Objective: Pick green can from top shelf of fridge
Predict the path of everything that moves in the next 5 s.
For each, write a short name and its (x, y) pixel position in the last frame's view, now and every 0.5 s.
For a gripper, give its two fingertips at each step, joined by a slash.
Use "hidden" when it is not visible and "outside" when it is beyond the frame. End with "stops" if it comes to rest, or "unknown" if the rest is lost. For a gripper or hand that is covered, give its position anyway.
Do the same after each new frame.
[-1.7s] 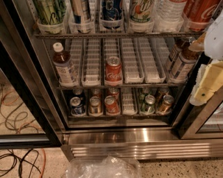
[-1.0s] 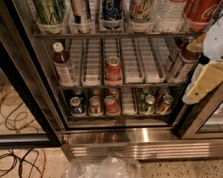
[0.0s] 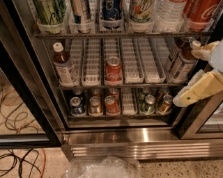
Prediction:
gripper: (175, 102)/(192, 52) (175, 93)/(197, 45) (172, 82)/(198, 34) (168, 70)/(197, 20) (147, 76)/(175, 22) (116, 91)/(142, 32) (90, 100)/(118, 43) (72, 101)/(104, 47) (66, 97)/(102, 44) (68, 100)/(105, 53) (86, 94)/(126, 63)

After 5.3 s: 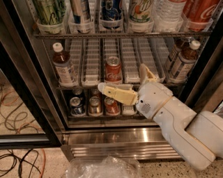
gripper: (99, 87)/(142, 65) (89, 92)/(133, 64) (79, 98)/(125, 63) (68, 101)/(115, 60) (55, 98)/(103, 52) (52, 85)/(104, 38) (48, 84)/(100, 36) (36, 78)/(89, 30) (28, 74)/(81, 24) (22, 67)/(76, 18) (22, 62)/(77, 15)

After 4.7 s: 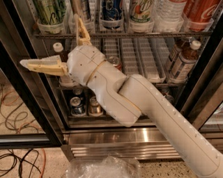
gripper: (21, 63)/(76, 15) (22, 62)/(77, 15) (20, 60)/(74, 14) (15, 57)/(70, 13) (13, 55)/(69, 13) (0, 55)/(59, 16) (0, 55)/(56, 18) (0, 52)/(62, 16) (1, 54)/(70, 16) (9, 45)/(61, 17) (17, 35)/(51, 18)

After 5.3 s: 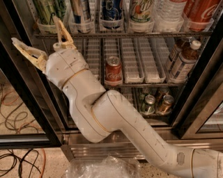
gripper: (13, 39)/(55, 17) (13, 40)/(56, 18) (13, 35)/(56, 16) (14, 28)/(57, 11) (16, 18)/(60, 2) (15, 14)/(57, 0) (15, 14)/(56, 0) (17, 13)/(59, 0) (17, 13)/(61, 0) (23, 13)/(64, 2) (23, 11)/(63, 1)

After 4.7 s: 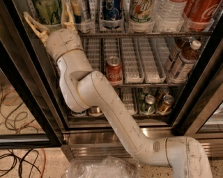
green can: (49, 15) (47, 14) (46, 14) (46, 14) (46, 14) (46, 14) (46, 13) (46, 13) (45, 12) (44, 10) (43, 8)
gripper: (25, 13)/(66, 2) (22, 10)/(62, 1) (19, 6)/(58, 0) (19, 6)/(58, 0) (19, 6)/(58, 0) (21, 5)/(58, 0) (25, 4)/(58, 0) (28, 3)/(57, 0) (26, 1)/(57, 0) (25, 0)/(57, 0) (22, 0)/(56, 0)

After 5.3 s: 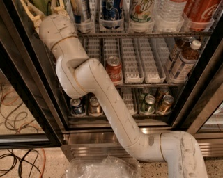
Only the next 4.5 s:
green can: (42, 7) (40, 2) (36, 3) (37, 10) (41, 17) (51, 32) (65, 42) (64, 54) (64, 83) (64, 102)
gripper: (20, 0)/(55, 0) (14, 0)/(49, 0) (11, 0)/(40, 0) (15, 5)/(46, 0) (23, 19)/(53, 1) (33, 38)/(60, 17) (48, 48)/(74, 26) (46, 60)/(72, 37) (44, 89)/(73, 64) (43, 109)/(73, 82)

